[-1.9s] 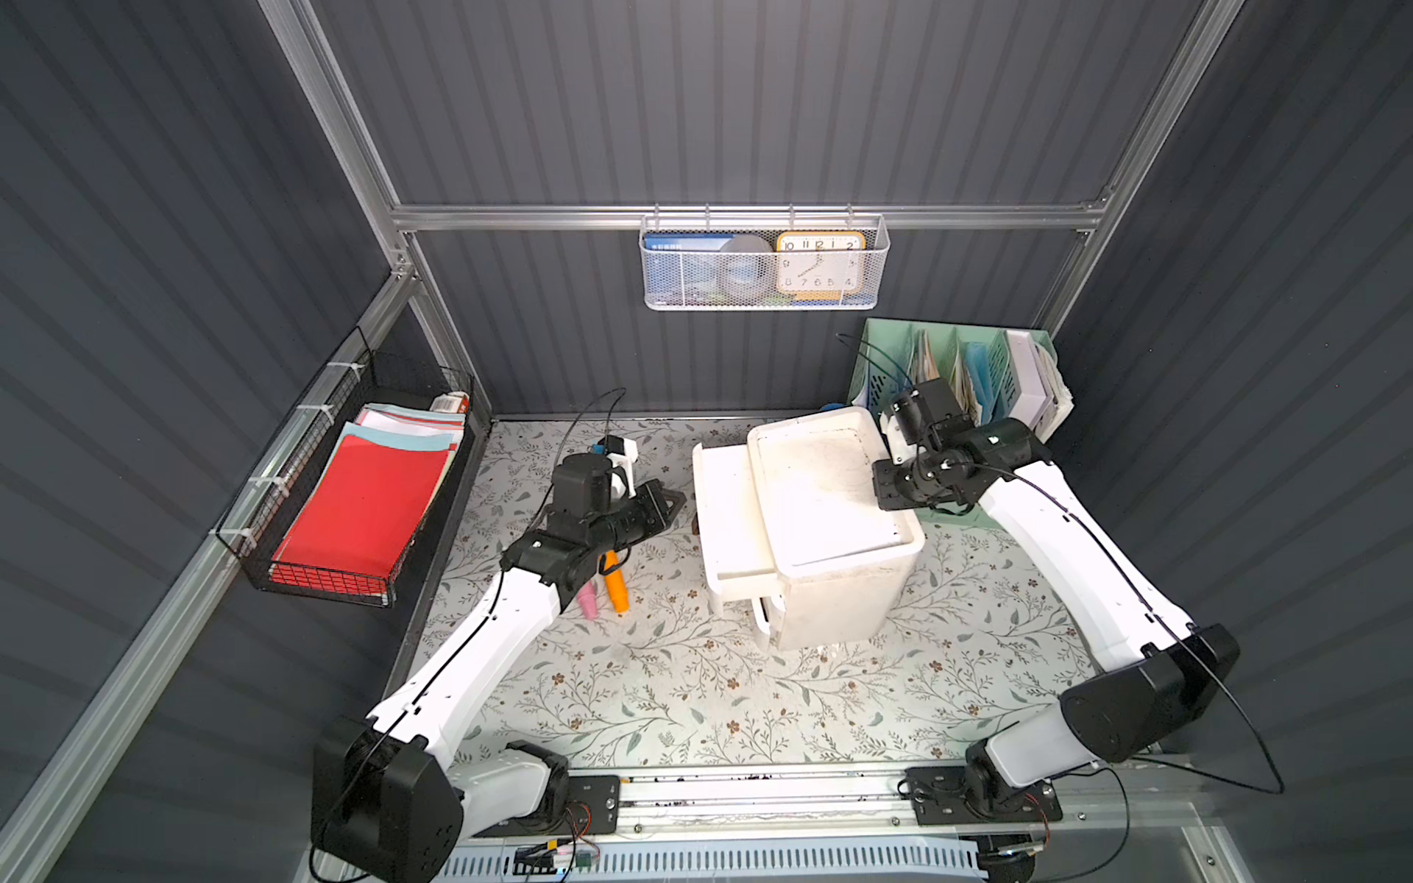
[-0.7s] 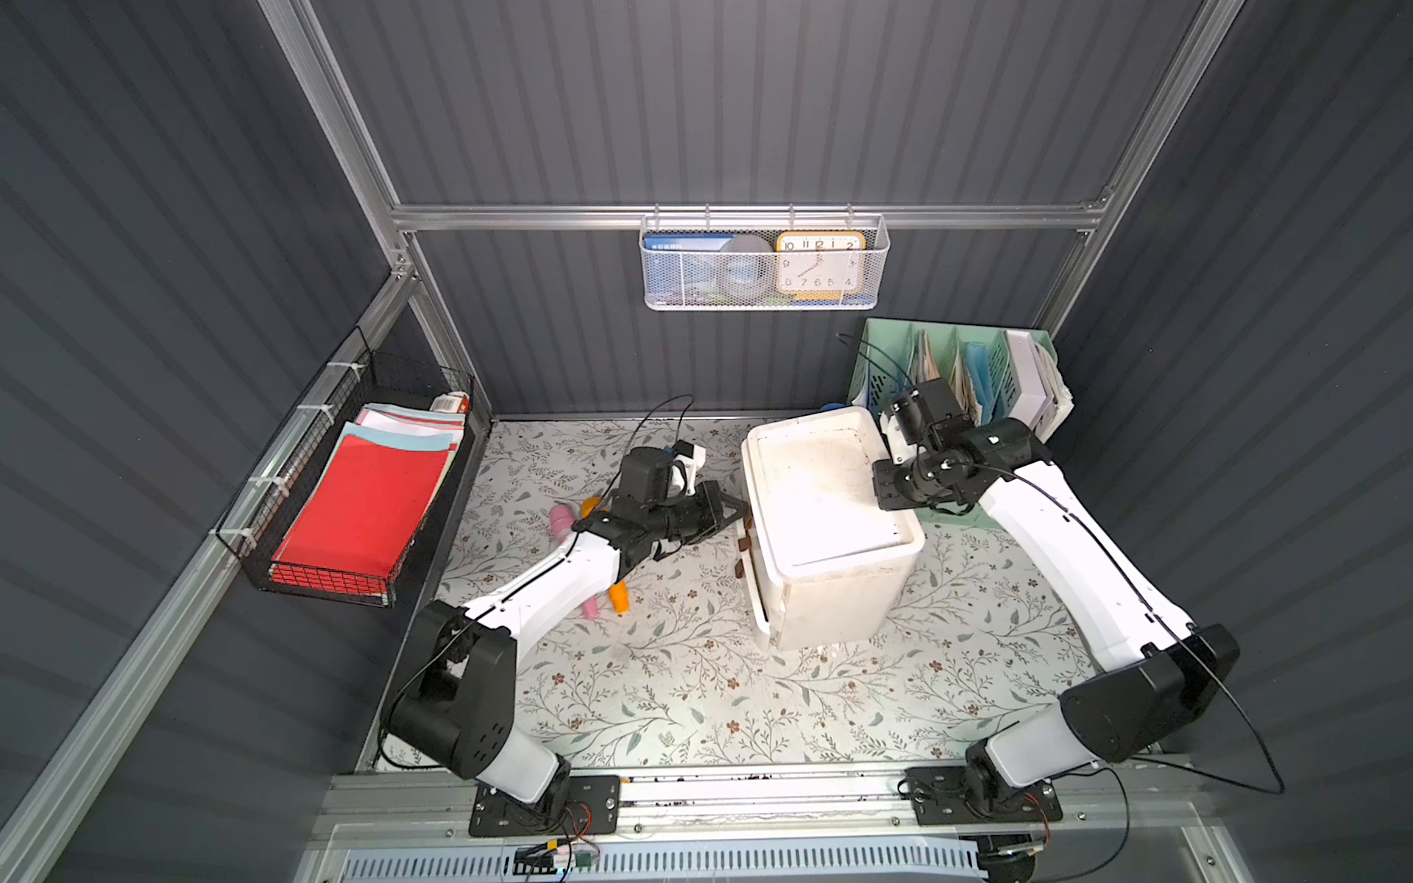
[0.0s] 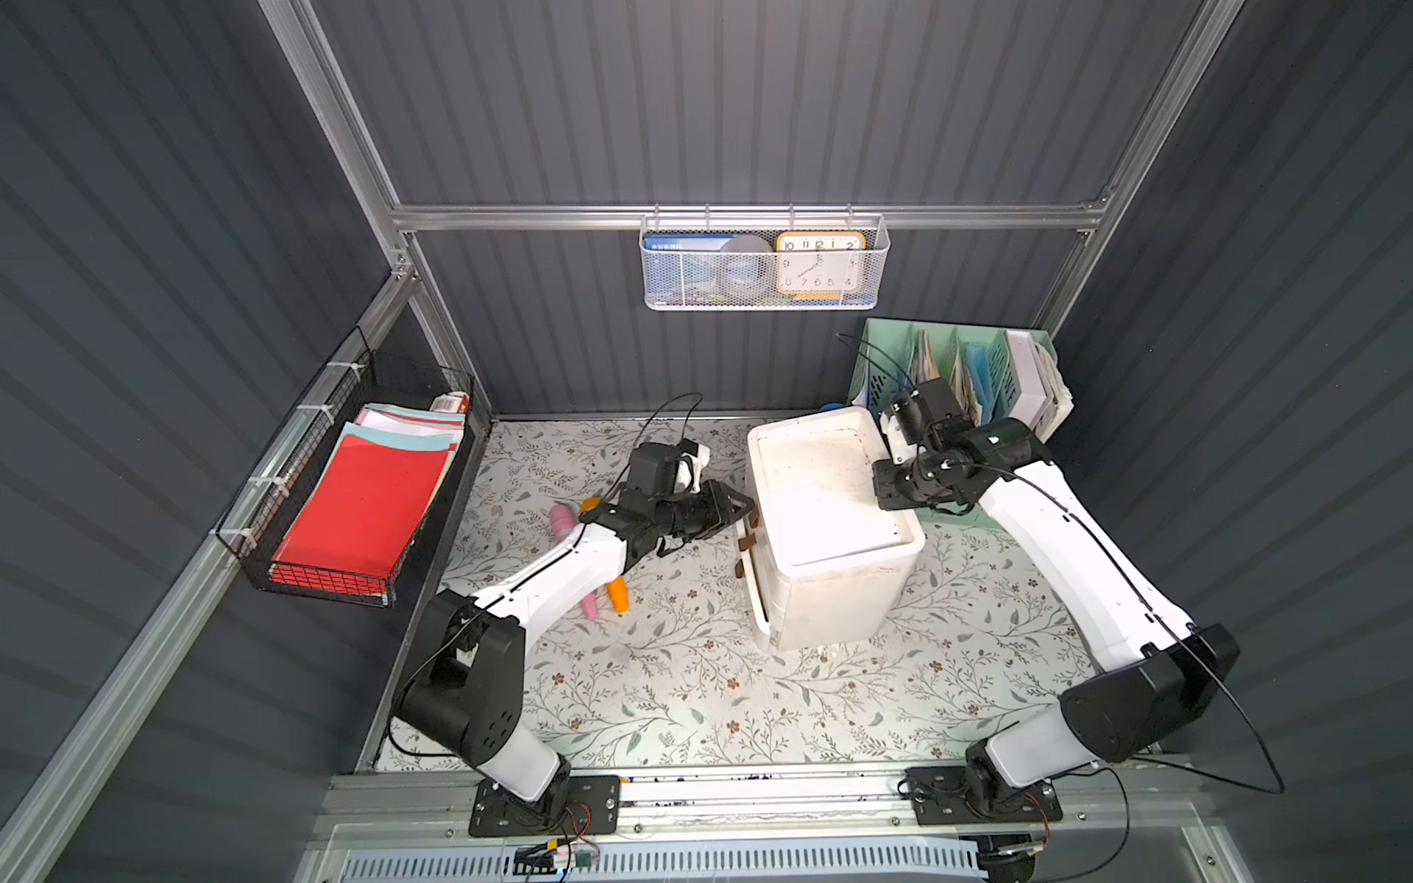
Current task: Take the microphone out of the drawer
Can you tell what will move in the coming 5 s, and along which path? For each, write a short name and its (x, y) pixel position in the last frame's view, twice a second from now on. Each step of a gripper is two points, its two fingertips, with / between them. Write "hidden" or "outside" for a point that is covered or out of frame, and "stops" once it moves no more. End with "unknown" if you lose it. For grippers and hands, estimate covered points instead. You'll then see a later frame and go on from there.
white drawer with brown handle: (810, 539) (810, 539) (810, 539) (810, 539) (810, 539) (807, 539) (783, 542) (765, 545) (751, 545) (741, 547) (740, 547)
mint green microphone: hidden hidden hidden hidden hidden hidden (759, 545) (749, 545) (736, 545) stops
left gripper: (751, 503)/(751, 510) (729, 523)/(729, 532) (733, 529)/(729, 542) (746, 525)/(740, 539) (753, 534)/(751, 541) (746, 532)/(743, 539) (718, 534)/(715, 540) (697, 536)/(695, 543) (681, 538)/(679, 545) (673, 537)/(669, 549) (673, 498)/(672, 509)

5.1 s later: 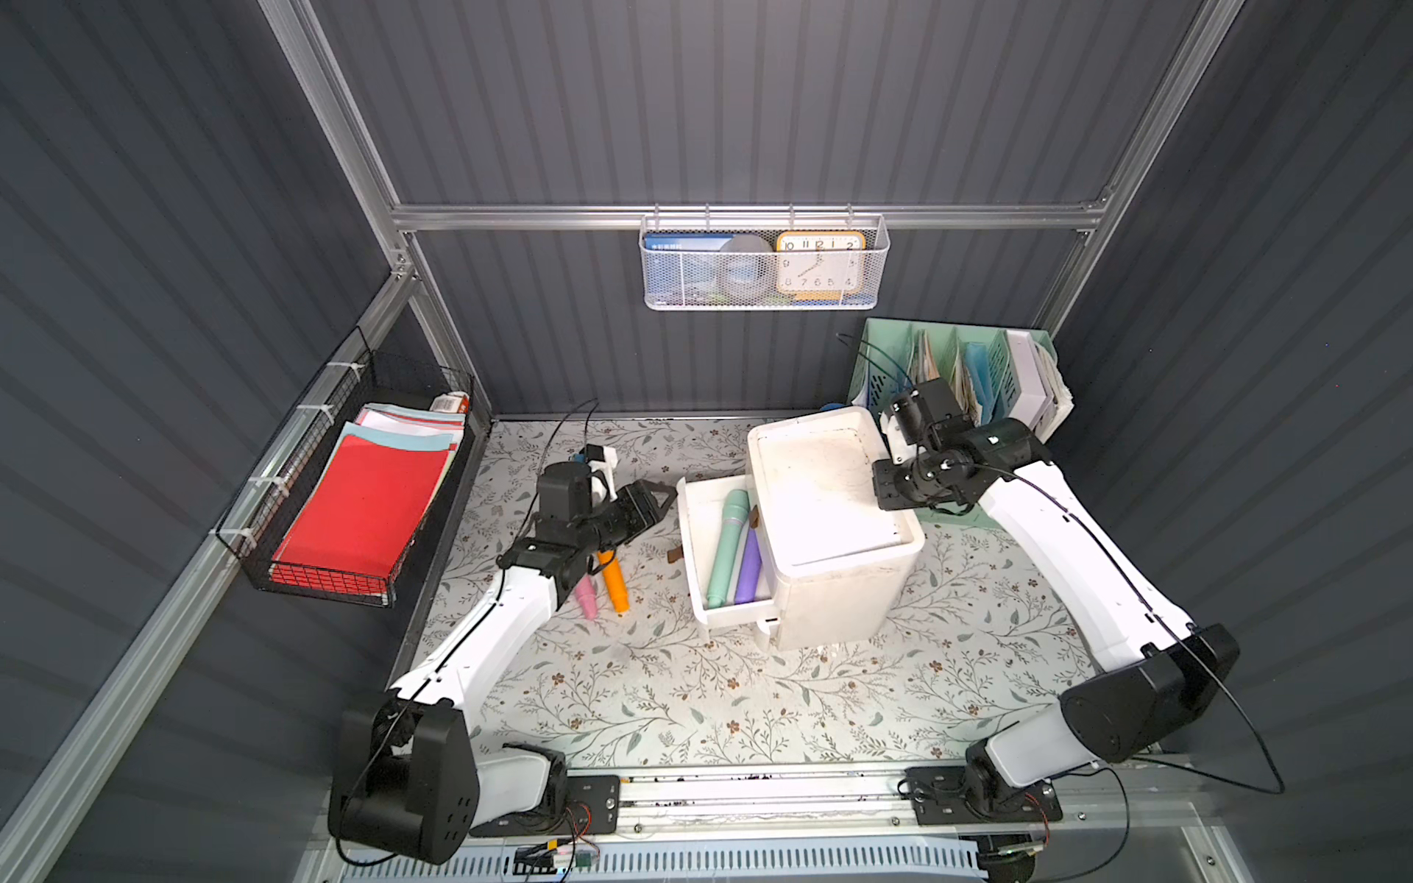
mint green microphone: (726, 547) (726, 547) (726, 547) (726, 547) (726, 547) (726, 547) (722, 547) (718, 547) (710, 537) (691, 509) (627, 526)
left gripper: (673, 488)/(673, 499) (724, 486)/(722, 499) (737, 508)/(731, 525) (744, 536)/(722, 539) (742, 541)/(719, 542) (740, 545)/(715, 545) (733, 545)/(713, 543) (729, 539)/(709, 536) (723, 524)/(703, 523) (704, 500)/(684, 500) (638, 516)/(616, 518)

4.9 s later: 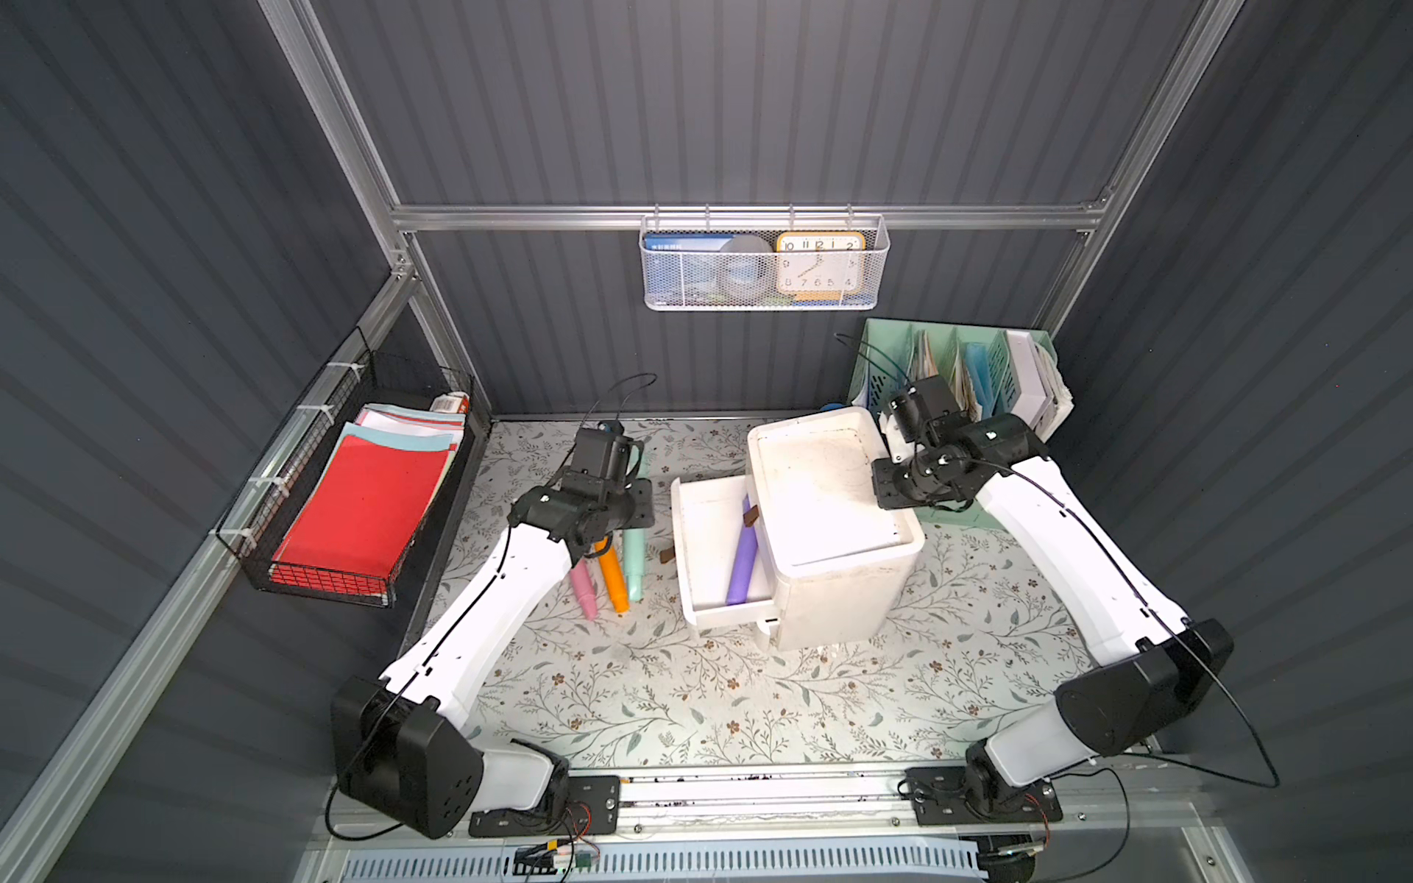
mint green microphone: (636, 519) (572, 574) (550, 592) (551, 602) (555, 600) stops
left gripper: (647, 510)/(625, 510) (581, 558)/(561, 567) (556, 578)/(539, 592) (555, 585)/(537, 598) (558, 583)/(537, 599) (566, 571)/(534, 599) (576, 521)/(561, 543) (657, 501)/(649, 520) (728, 520)/(721, 538) (749, 543)/(733, 555) (742, 556)/(719, 555)

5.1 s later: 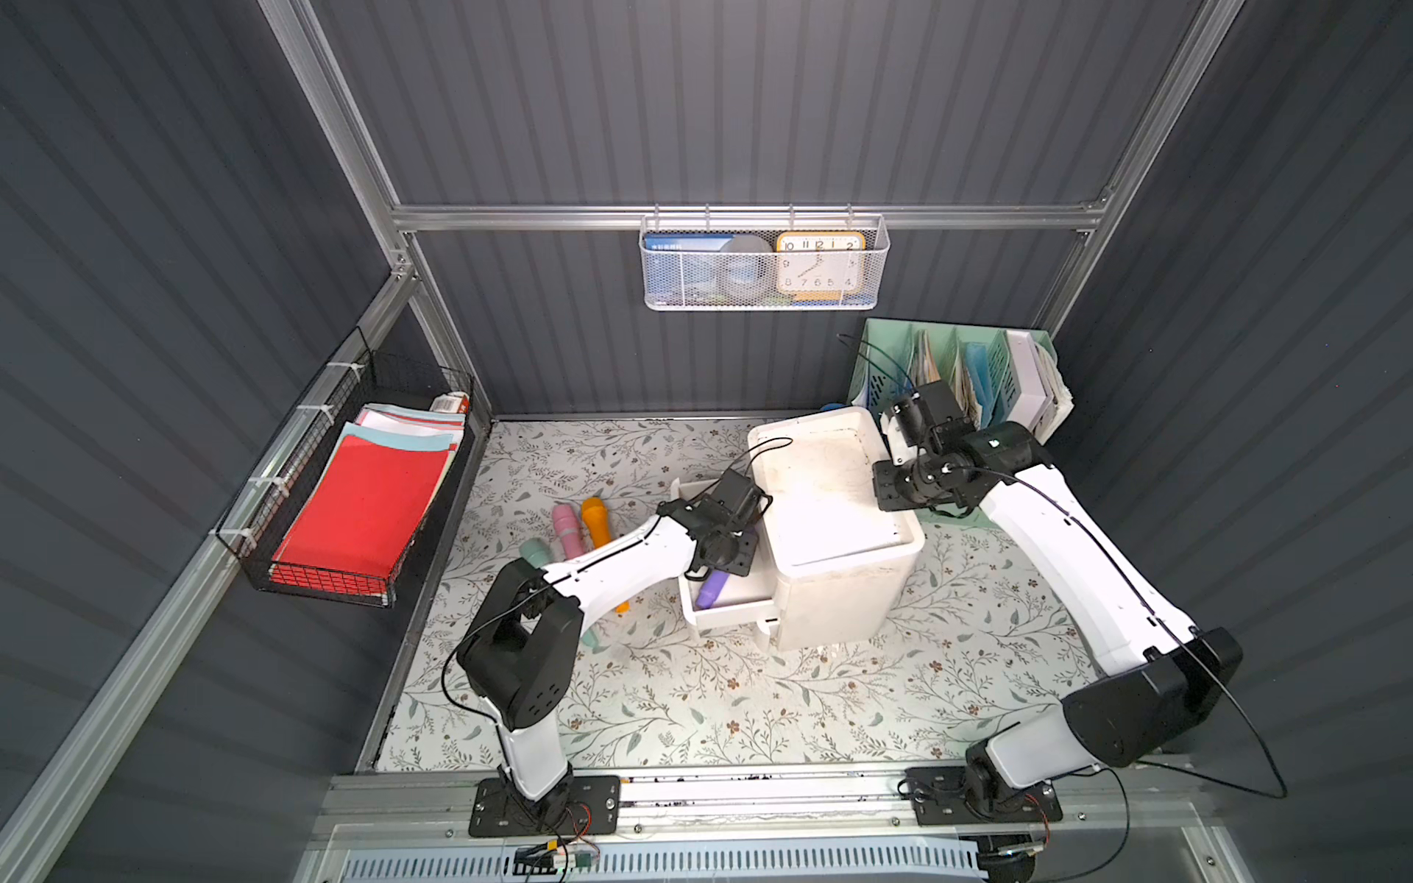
purple microphone: (726, 554) (726, 552) (726, 550) (722, 545) (715, 519) (641, 514) (581, 549) (539, 584) (525, 602) stops
left gripper: (740, 558)/(715, 554) (737, 561)/(715, 556) (737, 561)/(715, 558) (733, 554)/(711, 552) (724, 536)/(702, 534) (655, 528)/(633, 529) (596, 553)/(576, 561) (556, 584)/(537, 596) (541, 602)/(523, 617) stops

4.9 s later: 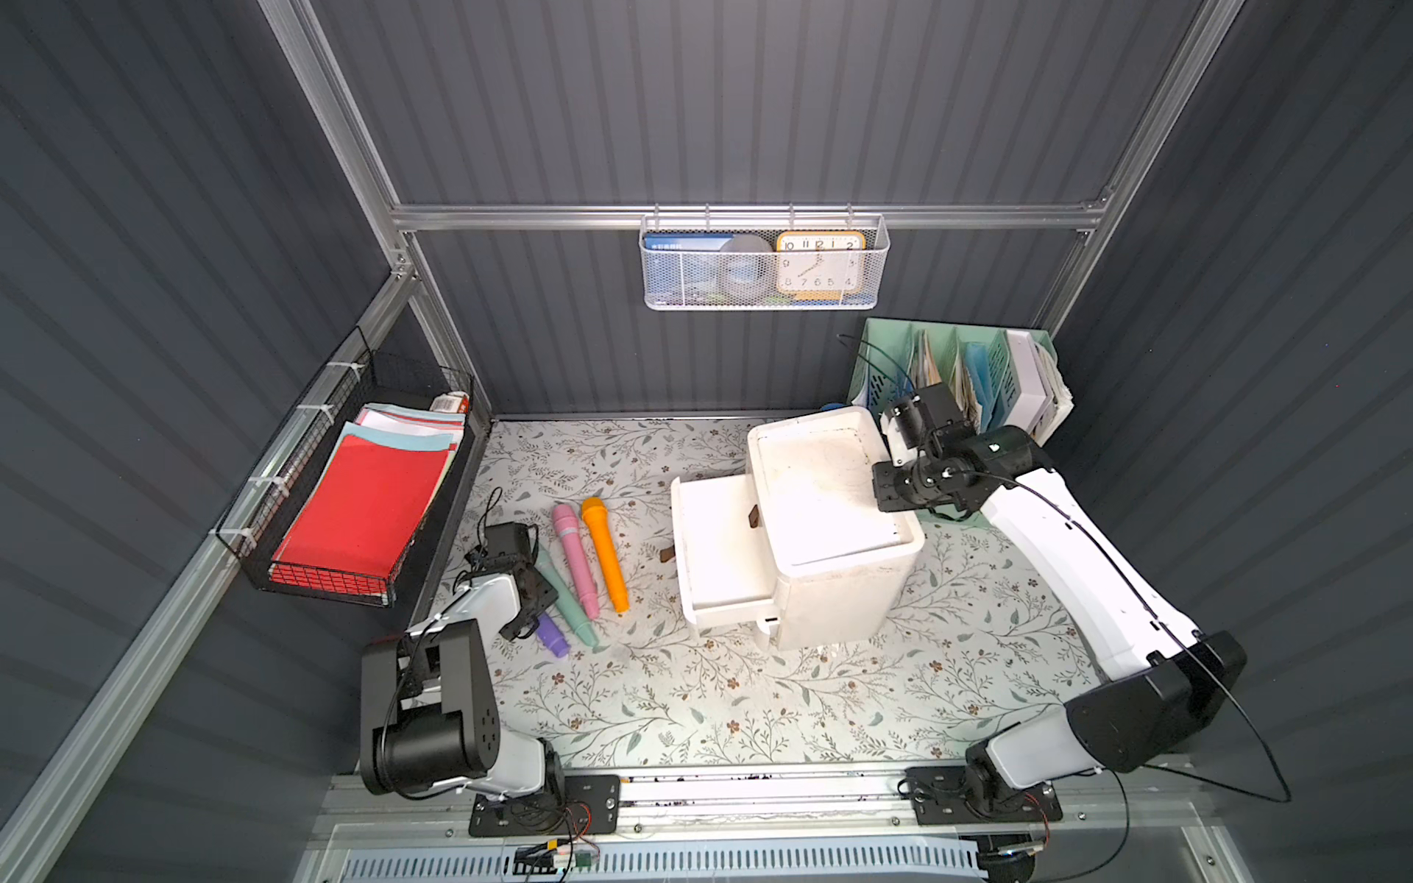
white drawer with brown handle: (733, 550) (733, 550) (733, 550) (733, 550) (733, 550) (760, 546) (801, 539) stops
left gripper: (548, 603)/(519, 627) (550, 581)/(523, 603) (584, 560)/(565, 582) (635, 557)/(623, 576) (665, 560)/(656, 574) (699, 557)/(692, 570) (737, 547)/(731, 561) (740, 545)/(733, 558) (737, 548)/(729, 561) (737, 547)/(730, 560) (737, 560)/(727, 575)

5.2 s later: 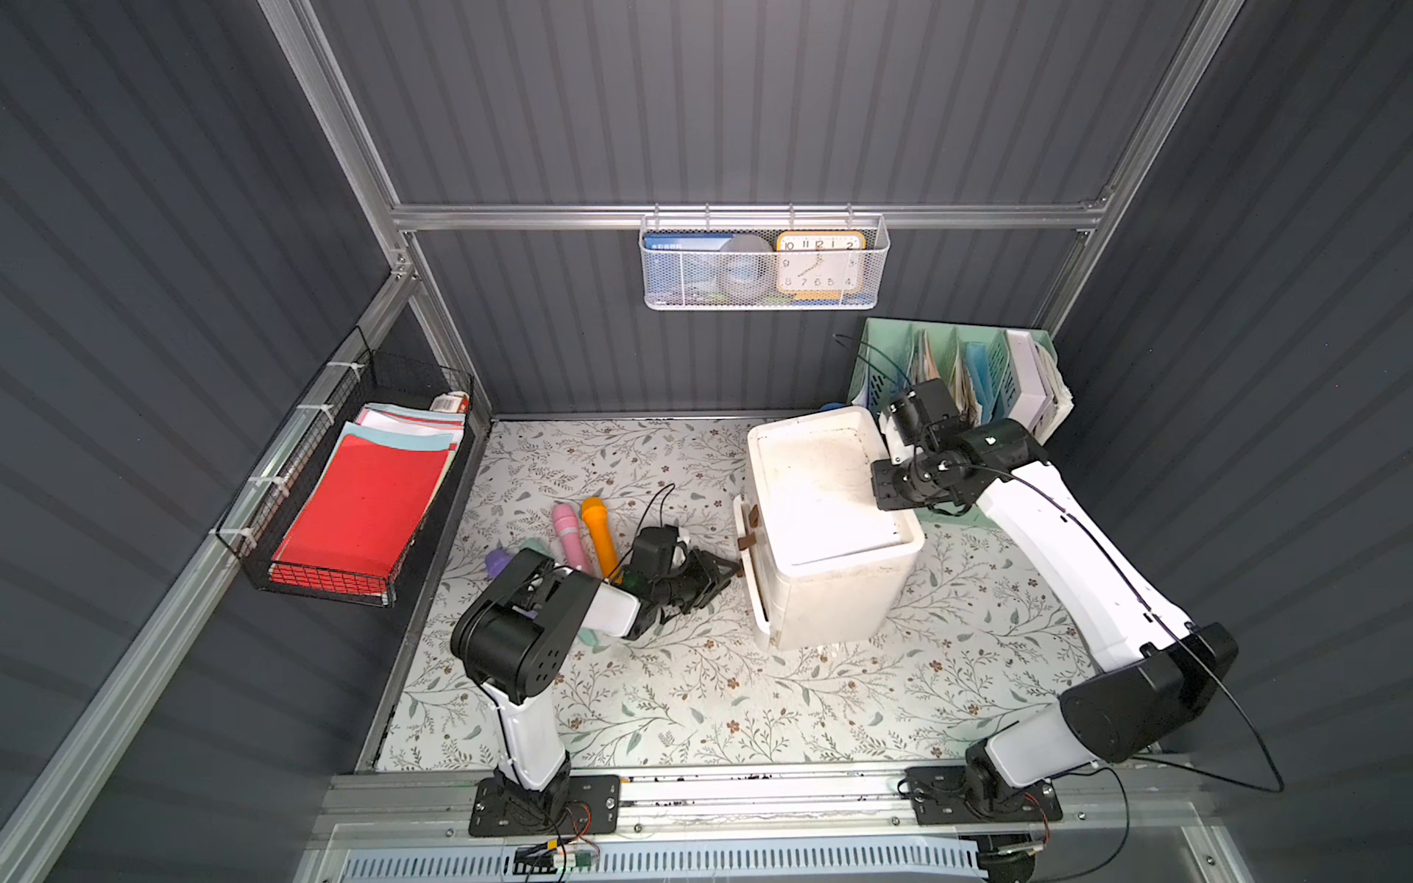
white drawer with brown handle: (793, 565) (797, 565) (808, 563) (808, 563) (808, 563) (790, 566) (758, 570) (735, 572) stops
left gripper: (737, 565)/(726, 581) (742, 552)/(733, 570) (753, 558)/(744, 572) (753, 558)/(748, 567) (748, 558)/(744, 567) (730, 558)/(728, 566) (693, 564)/(691, 573) (667, 564)/(662, 574) (669, 539)/(662, 554) (700, 508)/(693, 523) (731, 528)/(720, 545)

